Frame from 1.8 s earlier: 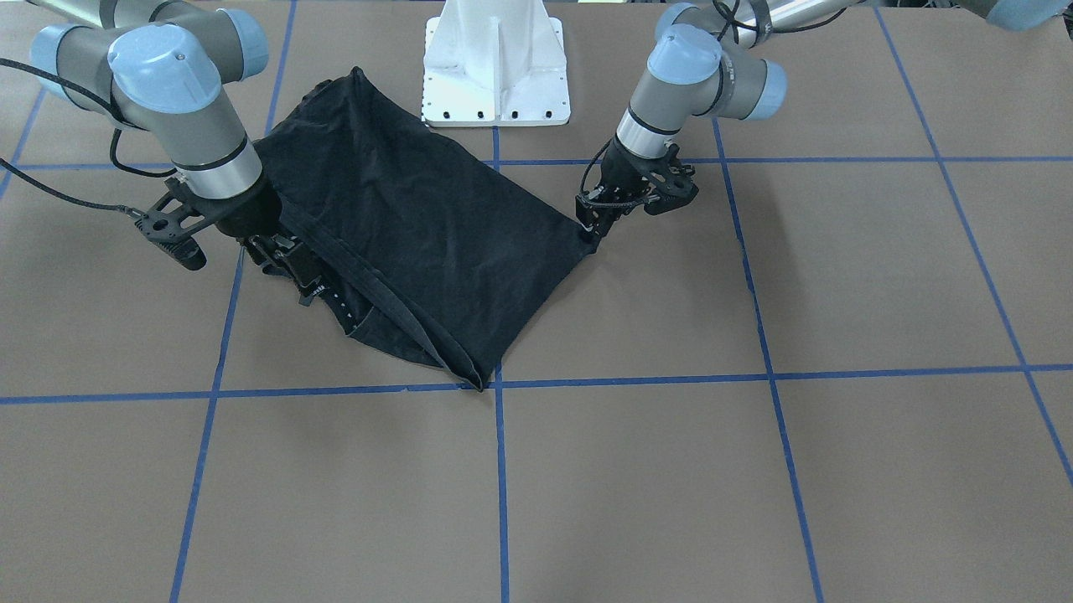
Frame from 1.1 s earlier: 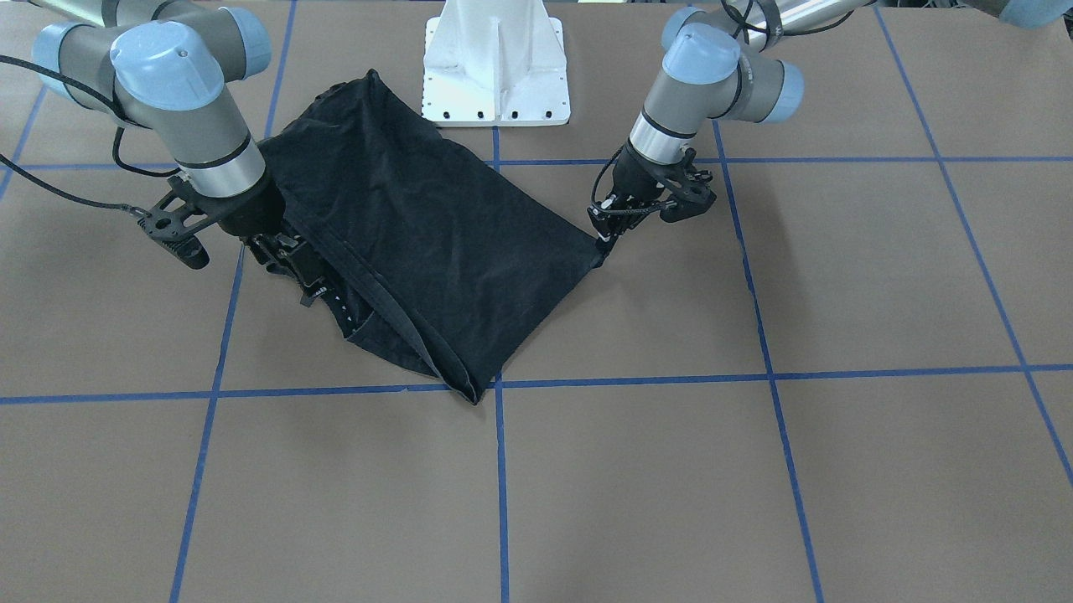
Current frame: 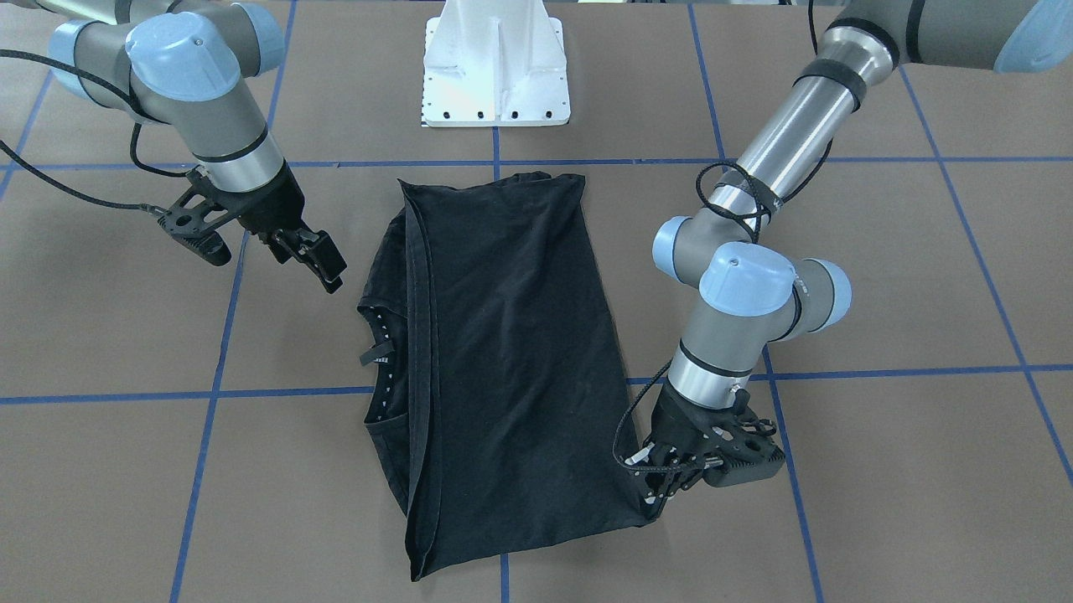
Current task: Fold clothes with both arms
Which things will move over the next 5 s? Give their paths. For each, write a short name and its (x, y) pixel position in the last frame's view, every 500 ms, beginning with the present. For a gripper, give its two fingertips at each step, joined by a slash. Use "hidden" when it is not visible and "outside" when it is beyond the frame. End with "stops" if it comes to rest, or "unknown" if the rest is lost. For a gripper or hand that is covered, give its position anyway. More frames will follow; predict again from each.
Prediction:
robot's left gripper: (648, 512)/(646, 513) (663, 514)/(624, 518) (689, 461)/(651, 462) (705, 433)/(667, 433) (707, 430)/(670, 432) (709, 430)/(671, 431) (708, 429)/(671, 431) (707, 422)/(670, 422) stops
robot's right gripper: (334, 289)/(289, 262) (382, 276)/(334, 254) (428, 234)/(389, 228) (418, 217)/(408, 219) (426, 215)/(409, 220) (425, 217)/(413, 221) (417, 220)/(416, 220) (391, 221)/(391, 221) (393, 210)/(393, 210) (403, 216)/(382, 219) (410, 222)/(376, 218)

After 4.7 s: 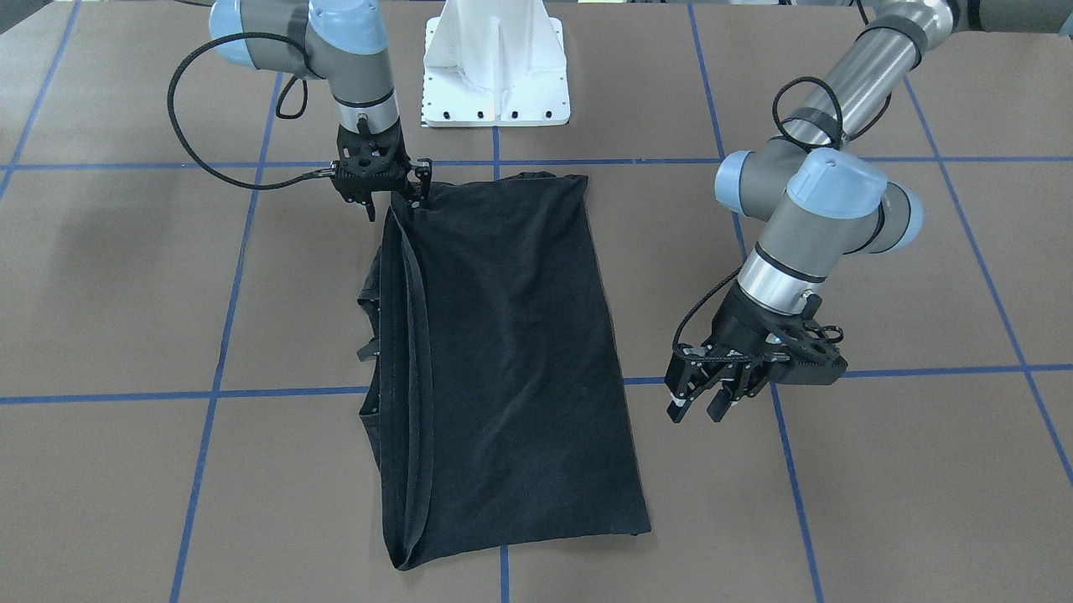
robot's left gripper: (710, 419)/(672, 419) (710, 419)/(673, 419) (711, 419)/(674, 419) (711, 419)/(673, 419) (710, 419)/(672, 419) (708, 416)/(671, 416) (706, 406)/(670, 406) (669, 310)/(643, 314) (612, 223)/(591, 231) (584, 186)/(569, 194) (578, 178)/(566, 185)
robot's right gripper: (410, 218)/(375, 220) (409, 225)/(376, 218) (415, 241)/(385, 230) (414, 247)/(386, 235) (411, 247)/(384, 235) (400, 243)/(395, 241) (400, 240)/(399, 239) (396, 233)/(395, 232) (390, 225)/(389, 225) stops

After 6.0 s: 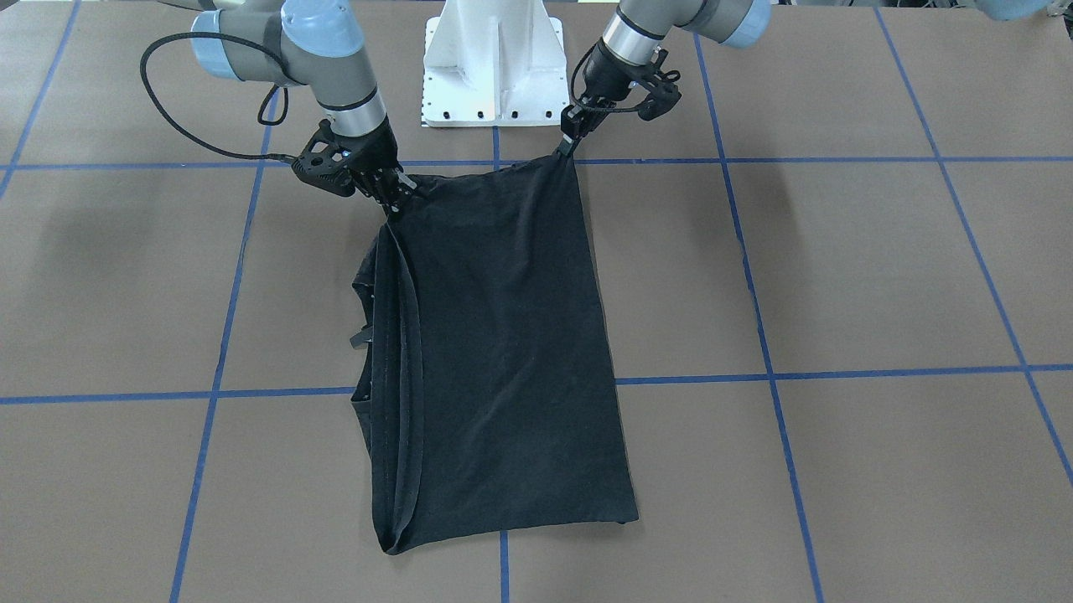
black T-shirt: (493, 358) (494, 357) (495, 368) (498, 402) (492, 419) (488, 430) stops
robot's left gripper: (563, 155)/(562, 155) (564, 140)/(564, 140) (585, 208)/(584, 208) (605, 298)/(604, 298) (622, 405)/(621, 406) (652, 492)/(648, 496) (682, 504)/(661, 524) (731, 499)/(711, 517) (763, 492)/(743, 509) stops
robot's right gripper: (397, 220)/(395, 220) (387, 220)/(386, 220) (383, 258)/(382, 257) (390, 332)/(388, 332) (382, 399)/(381, 398) (370, 462)/(359, 455) (387, 485)/(339, 456) (426, 426)/(378, 399) (437, 385)/(432, 383) (435, 377)/(435, 377) (427, 418)/(427, 418)

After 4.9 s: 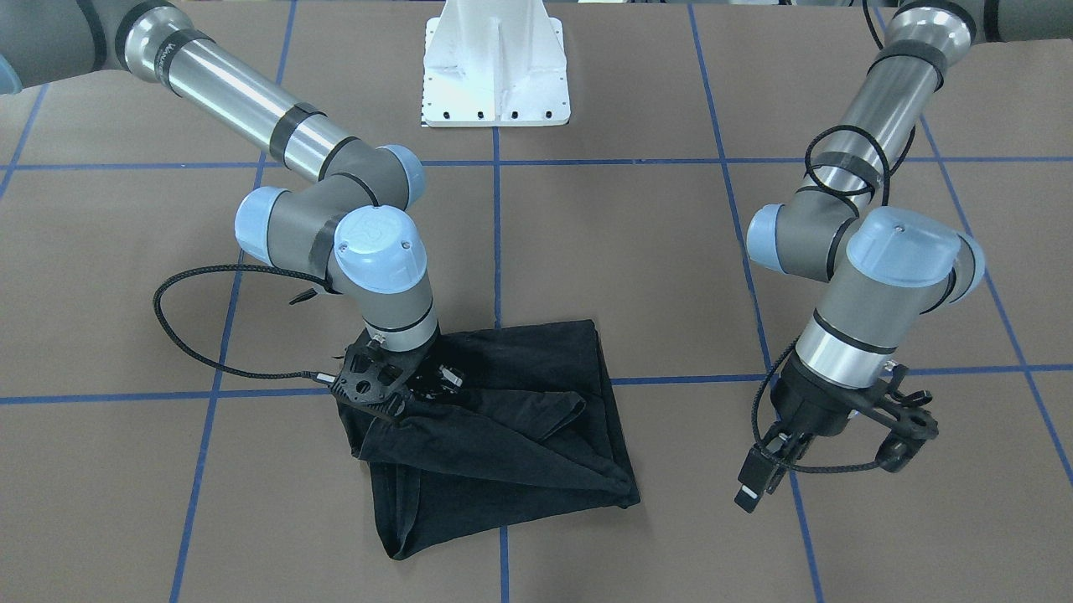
robot's left gripper: (762, 491)/(743, 508) (764, 488)/(744, 505) (759, 484)/(739, 501) (729, 459)/(709, 472) (638, 412)/(631, 415) (559, 371)/(559, 371) (527, 387)/(527, 387) (523, 394)/(523, 394) (524, 392)/(524, 392) (560, 461)/(560, 461) (639, 545)/(639, 545)
robot's right gripper: (426, 400)/(426, 400) (428, 482)/(428, 482) (429, 534)/(429, 534) (391, 505)/(391, 505) (310, 486)/(310, 486) (199, 471)/(197, 470) (186, 459)/(140, 442) (190, 459)/(128, 436) (191, 459)/(130, 436) (186, 456)/(126, 432) (184, 453)/(124, 429)

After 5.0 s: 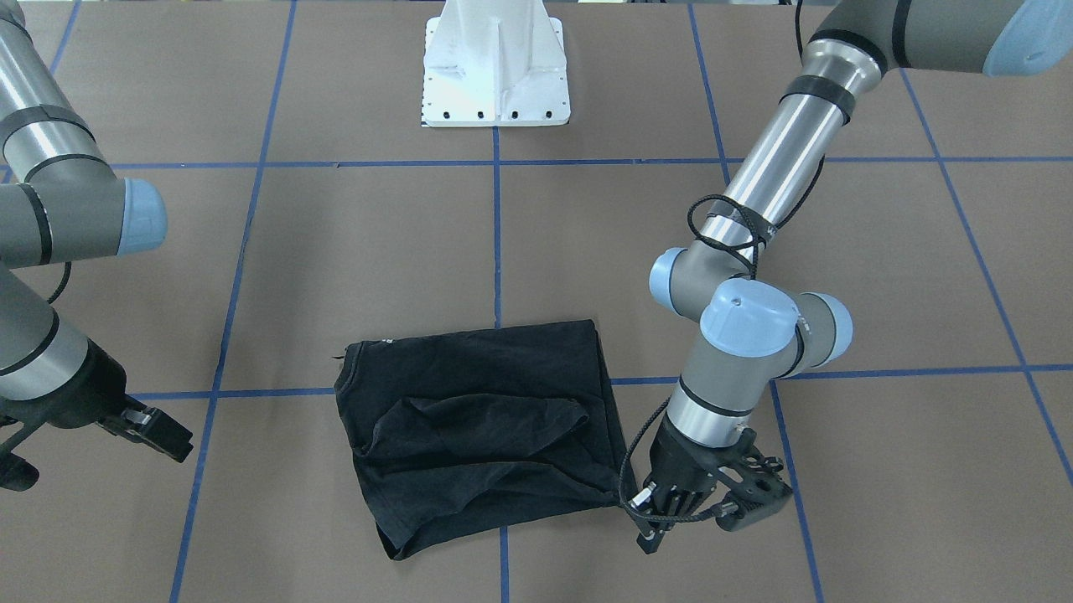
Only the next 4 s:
robot's left gripper: (640, 546)/(640, 546) (692, 545)/(692, 545) (766, 450)/(766, 450) (859, 355)/(854, 353) (993, 302)/(948, 286) outside/(1009, 256) outside/(1036, 243) outside/(1061, 237) outside/(1061, 226)
robot's right gripper: (184, 454)/(124, 429) (153, 458)/(94, 432) (73, 421)/(12, 400) outside outside outside stops

